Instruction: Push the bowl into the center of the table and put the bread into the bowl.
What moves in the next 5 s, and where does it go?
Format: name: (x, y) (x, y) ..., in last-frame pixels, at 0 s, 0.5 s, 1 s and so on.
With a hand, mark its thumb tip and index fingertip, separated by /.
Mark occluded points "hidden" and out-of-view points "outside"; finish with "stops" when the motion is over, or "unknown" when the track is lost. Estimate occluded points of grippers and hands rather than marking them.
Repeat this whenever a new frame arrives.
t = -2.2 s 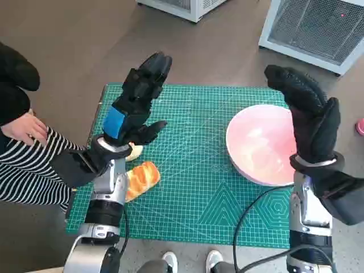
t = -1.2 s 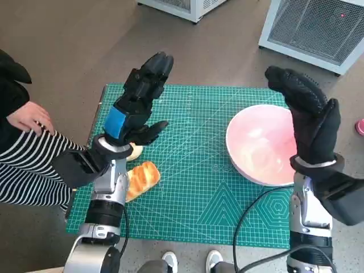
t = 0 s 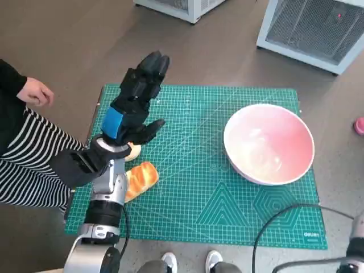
pink bowl: (271, 145) (271, 145) (271, 145) (267, 143) (257, 140) (247, 137) (234, 137) (223, 137) (218, 137) stops
left robot hand: (164, 121)/(167, 57) (161, 119)/(164, 56) (158, 119)/(162, 54) (156, 119)/(159, 54) (154, 120)/(156, 56) (151, 121)/(153, 57) (149, 121)/(150, 57) (148, 121)/(148, 57) (148, 122)/(147, 58) (148, 122)/(147, 59) (150, 122)/(150, 57)
right robot hand: outside outside (363, 115)/(357, 107) (358, 110)/(340, 103) (343, 104)/(319, 97) (327, 99)/(299, 92) (312, 96)/(284, 90) (298, 93)/(271, 88) (294, 92)/(267, 86) (309, 82)/(278, 70) (326, 77)/(286, 58)
human hand: (43, 102)/(51, 105) (43, 106)/(52, 108) (44, 106)/(53, 108) (44, 107)/(52, 108) (44, 107)/(52, 109) (44, 108)/(52, 110) (45, 108)/(55, 109) (46, 109)/(57, 109) (46, 109)/(60, 108) stops

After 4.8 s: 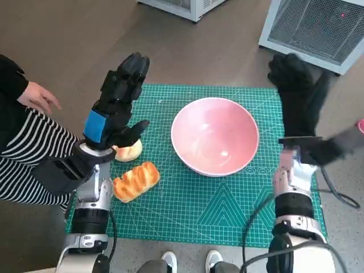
left robot hand: (148, 122)/(147, 58) (153, 122)/(154, 56) (158, 122)/(162, 54) (144, 136)/(154, 71) (125, 154)/(142, 92) (122, 180)/(143, 126) (121, 202)/(144, 155) (130, 205)/(149, 159) (140, 203)/(153, 161) (141, 198)/(153, 162) (141, 197)/(153, 166)
right robot hand: (327, 72)/(292, 55) (325, 84)/(278, 62) (322, 95)/(264, 70) (322, 100)/(261, 73) (323, 104)/(261, 76) (325, 103)/(262, 76) (326, 103)/(262, 75) (326, 102)/(262, 75) (328, 102)/(263, 75) stops
human hand: (47, 109)/(61, 109) (47, 109)/(62, 108) (47, 109)/(64, 108) (48, 109)/(66, 108) (50, 109)/(69, 107) (48, 108)/(65, 108) (47, 107)/(63, 108) (47, 108)/(65, 107) (46, 108)/(61, 109) stops

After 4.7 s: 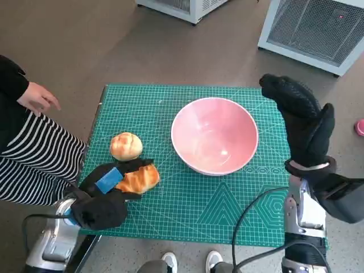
long golden bread loaf: (136, 181) (135, 182) (135, 183) (136, 179) (143, 157) (164, 128) (198, 104) (216, 108) (217, 120) (221, 136) (213, 145)
left robot hand: (141, 197)/(153, 162) (141, 197)/(153, 168) (140, 198)/(152, 173) (141, 193)/(154, 172) (147, 175)/(162, 153) (167, 149)/(185, 126) (198, 125)/(220, 102) (213, 126)/(237, 106) (212, 132)/(239, 115) (214, 136)/(247, 107) (188, 129)/(229, 86)
right robot hand: (329, 104)/(264, 77) (329, 105)/(264, 77) (329, 105)/(264, 78) (329, 106)/(264, 78) (330, 108)/(265, 80) (332, 112)/(267, 82) (334, 115)/(270, 84) (337, 118)/(272, 85) (336, 119)/(273, 85) stops
human hand: (45, 107)/(60, 109) (45, 107)/(58, 109) (45, 107)/(57, 110) (45, 107)/(55, 110) (44, 106)/(54, 109) (44, 107)/(53, 110) (44, 107)/(52, 112) (42, 108)/(50, 113) (42, 108)/(50, 113) (43, 110)/(54, 116) (43, 110)/(54, 115)

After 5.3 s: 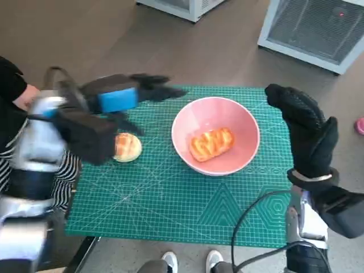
round bread bun: (127, 147) (127, 147) (127, 147) (127, 147) (127, 147) (127, 147) (127, 143) (126, 135) (138, 116) (166, 97) (199, 107)
left robot hand: (143, 134)/(186, 92) (113, 145)/(155, 102) (103, 150)/(142, 108) (107, 153)/(146, 116) (116, 154)/(148, 120) (118, 157)/(146, 129) (117, 155)/(143, 131) (117, 147)/(142, 126) (127, 128)/(156, 109) (152, 108)/(187, 90) (184, 119)/(219, 102)
human hand: (40, 109)/(48, 113) (43, 107)/(53, 108) (44, 106)/(55, 107) (44, 106)/(56, 108) (45, 107)/(56, 112) (45, 108)/(55, 112) (44, 107)/(54, 111) (44, 106)/(53, 109) (44, 105)/(53, 108) outside outside

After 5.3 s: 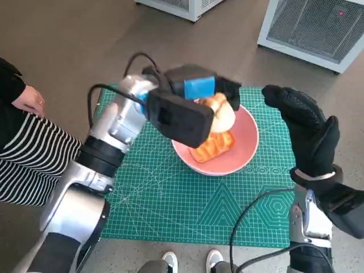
round bread bun: (216, 113) (214, 130) (209, 126) stops
left robot hand: (202, 125)/(237, 109) (202, 130)/(237, 107) (200, 118)/(244, 92) (192, 111)/(221, 70) (184, 104)/(199, 47) (180, 104)/(192, 39) (180, 105)/(195, 38) (181, 105)/(195, 38) (182, 106)/(193, 38) (180, 109)/(189, 38) (176, 113)/(184, 38)
right robot hand: (333, 117)/(267, 88) (344, 119)/(276, 88) (342, 117)/(277, 85) (351, 102)/(280, 69) (360, 87)/(283, 52) (363, 80)/(284, 45) (361, 80)/(285, 45) (362, 79)/(286, 44) (360, 80)/(286, 45) (356, 81)/(284, 46) (352, 82)/(282, 48)
human hand: (39, 109)/(44, 116) (39, 109)/(44, 118) (41, 109)/(48, 117) (40, 107)/(48, 114) (40, 105)/(47, 111) (42, 106)/(50, 112) (44, 106)/(54, 114) stops

